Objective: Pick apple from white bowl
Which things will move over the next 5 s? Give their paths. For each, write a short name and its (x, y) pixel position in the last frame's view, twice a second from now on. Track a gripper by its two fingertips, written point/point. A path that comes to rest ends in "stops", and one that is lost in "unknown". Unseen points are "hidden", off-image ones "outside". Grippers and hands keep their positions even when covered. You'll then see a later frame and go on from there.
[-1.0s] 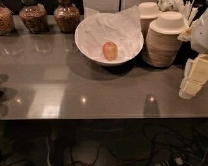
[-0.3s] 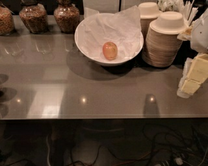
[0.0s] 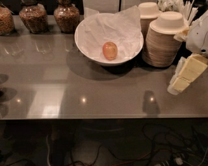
robot gripper with yellow fingers: (172, 92)/(175, 38) (147, 78)/(160, 33) (129, 64)/(147, 25) (117, 55)/(136, 20) (108, 52)/(123, 24) (102, 51)/(114, 28) (102, 54)/(112, 32) (102, 57)/(111, 36) (102, 58)/(110, 39) (104, 57)/(109, 43) (105, 55)/(110, 43)

